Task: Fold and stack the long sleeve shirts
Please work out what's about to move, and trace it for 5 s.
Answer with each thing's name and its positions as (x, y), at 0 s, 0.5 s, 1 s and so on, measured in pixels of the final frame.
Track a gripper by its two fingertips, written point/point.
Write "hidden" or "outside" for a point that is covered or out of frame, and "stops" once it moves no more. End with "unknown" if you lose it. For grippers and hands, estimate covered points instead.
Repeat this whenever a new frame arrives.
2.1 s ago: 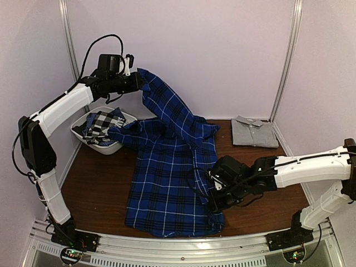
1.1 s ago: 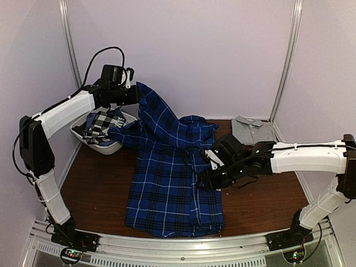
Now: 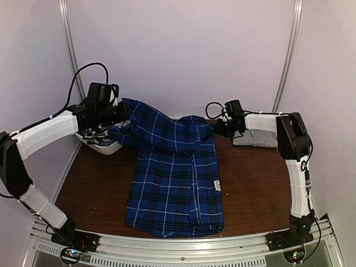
blue plaid shirt: (171, 169) (171, 169) (171, 171) (171, 174) stops
robot's left gripper: (129, 113)/(129, 113) (132, 115)/(132, 115) (129, 124)/(129, 124) (126, 131)/(127, 131) (128, 135)/(128, 135) (132, 137)/(132, 137) (159, 140)/(159, 140) (189, 156)/(189, 156) (205, 177)/(205, 177) (202, 197)/(202, 197) (199, 201)/(202, 203)
robot's right gripper: (215, 131)/(218, 132) (209, 127)/(213, 129) (205, 123)/(212, 125) (213, 124)/(216, 126) (209, 127)/(212, 128) (203, 125)/(208, 127) (201, 121)/(208, 123) (221, 108)/(231, 113) (235, 114)/(247, 119) (236, 119)/(249, 124) (235, 130)/(248, 134)

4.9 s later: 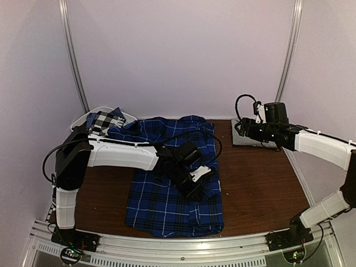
blue plaid shirt: (171, 176) (171, 176) (171, 176) (171, 176) (179, 175) (194, 175) (198, 175) stops
robot's left gripper: (201, 201)/(201, 201) (200, 197)/(206, 204) (193, 179)/(201, 182) (166, 171)/(176, 172) (154, 164)/(164, 165) (166, 182)/(176, 184) (169, 189)/(179, 192) (155, 159)/(166, 160) (143, 130)/(154, 131) (160, 127)/(170, 128) (168, 133)/(177, 134)
robot's right gripper: (235, 126)/(248, 131) (233, 140)/(245, 143) (220, 164)/(232, 165) (211, 171)/(218, 172) (218, 169)/(218, 169) (234, 166)/(234, 166) (236, 167)/(240, 167) (231, 153)/(244, 154) (232, 130)/(245, 132) (238, 120)/(251, 123) (241, 118)/(253, 122)

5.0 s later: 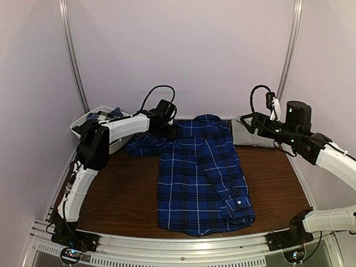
robot's left gripper: (168, 133)/(177, 135) (169, 133)/(177, 134) (170, 133)/(171, 134) (172, 126)/(172, 126) (191, 130)/(191, 130) (196, 153)/(196, 153) (196, 173)/(196, 173) (194, 172)/(194, 172) (194, 165)/(194, 165) (194, 165)/(194, 165) (187, 159)/(192, 161)
robot's right gripper: (241, 118)/(253, 122) (240, 119)/(252, 123) (239, 120)/(250, 124) (230, 122)/(240, 127) (214, 133)/(224, 139) (200, 154)/(210, 160) (195, 158)/(204, 164) (193, 161)/(202, 167) (195, 163)/(203, 170) (193, 164)/(196, 166) (191, 149)/(191, 149)

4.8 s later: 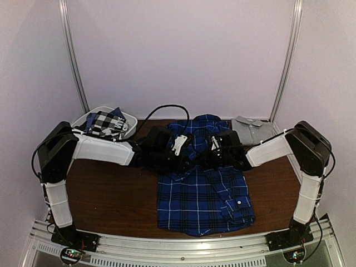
blue plaid shirt: (202, 177) (201, 175) (204, 169) (204, 167) (204, 168) (200, 168) (195, 168) (191, 167) stops
robot's left gripper: (192, 165)/(194, 166) (171, 136)/(177, 136) (153, 153)/(160, 153) (151, 183)/(159, 183) (156, 188)/(162, 189) (156, 187)/(156, 187) (140, 176)/(142, 176) (127, 195)/(132, 196) (132, 205)/(137, 205) (140, 194)/(140, 194) (135, 192)/(141, 192)
robot's right gripper: (193, 160)/(193, 160) (191, 121)/(191, 121) (228, 89)/(228, 89) (233, 88)/(233, 88) (232, 90)/(232, 90) (232, 91)/(232, 91) (230, 92)/(230, 92) (230, 87)/(230, 87) (228, 82)/(228, 82) (228, 80)/(228, 80) (229, 76)/(230, 76)

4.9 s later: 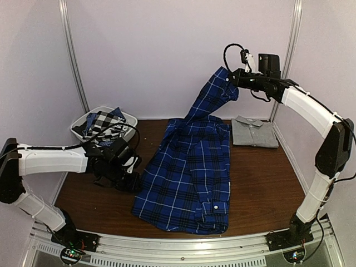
blue plaid shirt: (191, 165) (192, 164) (192, 164) (194, 164) (198, 168) (202, 175) stops
robot's left gripper: (137, 190)/(141, 190) (130, 200)/(140, 201) (137, 202)/(141, 202) (148, 192)/(148, 192) (165, 204)/(165, 204) (161, 201)/(170, 207) (156, 197)/(164, 201) (160, 207)/(167, 212) (168, 208)/(175, 212) (171, 210)/(178, 215) (176, 212)/(176, 212)
robot's right gripper: (229, 76)/(229, 76) (234, 76)/(234, 76) (236, 76)/(236, 76) (235, 76)/(235, 76) (246, 72)/(247, 72) (252, 76)/(254, 76) (248, 93)/(250, 93) (242, 114)/(244, 115) (239, 123)/(241, 123) (239, 126)/(241, 126) (239, 127)/(242, 128)

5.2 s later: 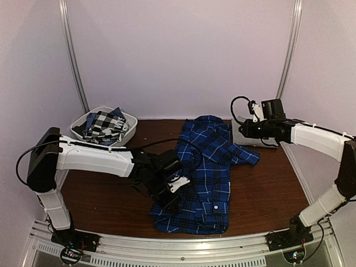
robot's left gripper: (177, 213)/(177, 213) (179, 218)/(179, 218) (176, 218)/(180, 222) (180, 192)/(187, 199) (174, 182)/(183, 186) (175, 180)/(183, 184) (175, 178)/(183, 181) (180, 162)/(189, 164) (179, 130)/(191, 135) (182, 129)/(196, 142) (187, 133)/(195, 142)
robot's right gripper: (239, 129)/(242, 130) (240, 137)/(243, 137) (242, 144)/(249, 145) (254, 153)/(262, 156) (251, 157)/(257, 160) (253, 156)/(259, 159) (255, 151)/(255, 152) (239, 116)/(239, 117) (211, 125)/(211, 125) (202, 125)/(202, 125) (200, 128)/(200, 128)

